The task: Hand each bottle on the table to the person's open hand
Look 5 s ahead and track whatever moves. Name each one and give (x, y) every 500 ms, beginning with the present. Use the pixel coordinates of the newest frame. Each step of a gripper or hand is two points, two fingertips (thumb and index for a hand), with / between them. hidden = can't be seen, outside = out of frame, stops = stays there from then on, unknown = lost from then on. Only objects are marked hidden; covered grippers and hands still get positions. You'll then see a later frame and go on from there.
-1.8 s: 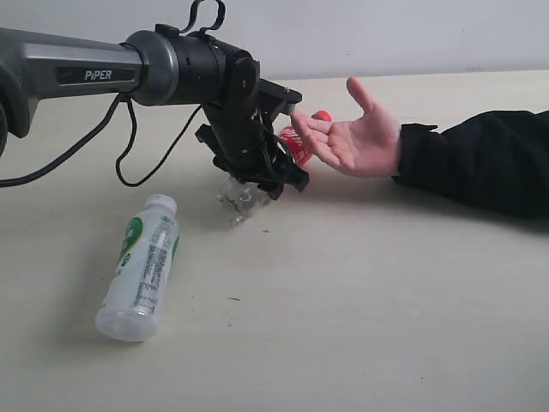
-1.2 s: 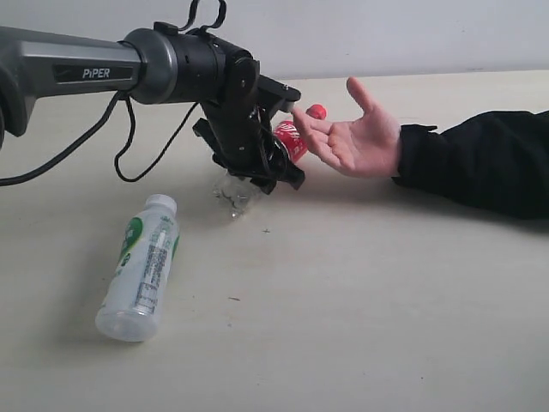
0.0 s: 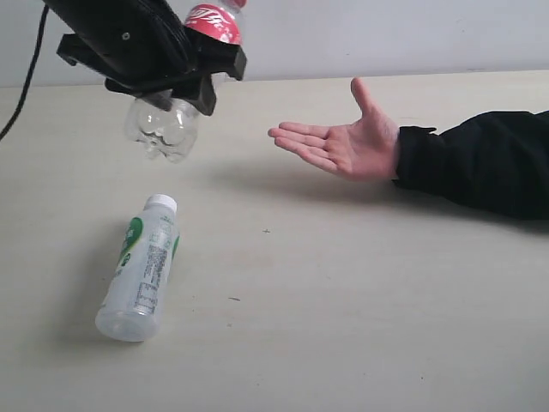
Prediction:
clear cola bottle with red label: (190, 76) (294, 96) (335, 109) (352, 122) (347, 127) (351, 127) (352, 129) (358, 125) (371, 110) (383, 94) hidden
person's hand: (356, 81)/(281, 125) (357, 80)/(283, 125) (362, 81)/(292, 124) (368, 79)/(302, 122) (373, 70)/(309, 118) (376, 66)/(316, 112) (375, 65)/(320, 105) (375, 60)/(324, 94) (383, 42)/(331, 73) (392, 25)/(338, 51) outside
robot's left gripper: (178, 104)/(220, 111) (285, 130)/(333, 125) (339, 174)/(382, 168) (353, 162)/(391, 154) (349, 172)/(385, 165) (352, 162)/(389, 155) (346, 159)/(397, 152) (338, 154)/(390, 146) (335, 142)/(388, 134) (245, 92)/(248, 92) (137, 131)/(138, 131)

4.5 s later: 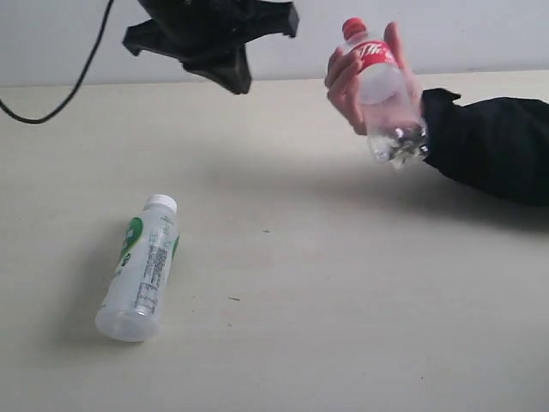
person's hand: (392, 25)/(338, 51) outside outside outside outside outside outside outside (425, 0)/(386, 0) (380, 40)/(338, 48) (335, 80)/(289, 97)
robot's left gripper: (245, 92)/(248, 92) (137, 131)/(138, 131) (91, 241)/(92, 241) (97, 238)/(98, 238) (100, 254)/(100, 254) (49, 242)/(50, 242) (32, 118)/(32, 118) (20, 102)/(48, 109) (46, 165)/(118, 178) (90, 238)/(155, 244) (105, 254)/(175, 262)

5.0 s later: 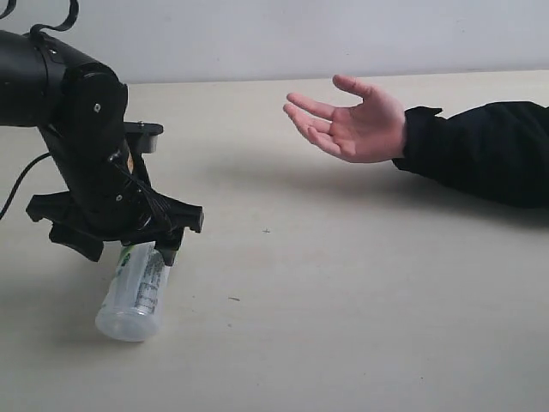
white bottle with green label: (142, 268) (141, 268) (139, 269) (145, 231) (237, 139) (287, 137) (338, 136) (343, 145) (341, 142) (344, 130) (342, 137)
person's hand: (335, 80)/(289, 97) (339, 83)/(286, 110) (343, 86)/(282, 123) (343, 89)/(281, 129) (341, 91)/(281, 129) (343, 91)/(281, 129) (345, 91)/(281, 130) (346, 92)/(289, 130) (346, 92)/(296, 128) (349, 89)/(303, 125) (350, 89)/(306, 125)
robot's left gripper: (105, 254)/(175, 262) (112, 271)/(179, 279) (122, 270)/(175, 276) (120, 259)/(173, 267) (220, 145)/(276, 136) (334, 145)/(386, 133) (340, 150)/(389, 139) (330, 161)/(375, 151) (337, 144)/(382, 131) (332, 151)/(376, 139) (331, 151)/(377, 139)

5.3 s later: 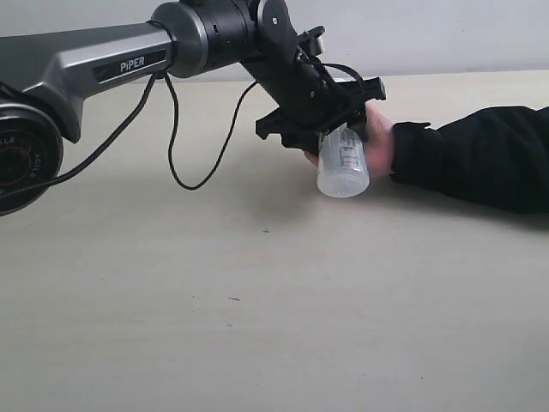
white bottle with green label: (341, 138) (343, 137) (341, 134) (364, 112) (440, 63) (501, 24) hidden hidden hidden hidden hidden
person's hand: (350, 88)/(306, 124) (352, 86)/(307, 120) (353, 79)/(307, 112) (367, 55)/(328, 79) (435, 24)/(390, 35) (489, 0)/(439, 0) outside outside outside outside outside
robot's left gripper: (331, 151)/(378, 139) (332, 142)/(381, 130) (312, 129)/(363, 122) (280, 97)/(281, 97) (179, 148)/(180, 148) outside outside outside outside outside outside

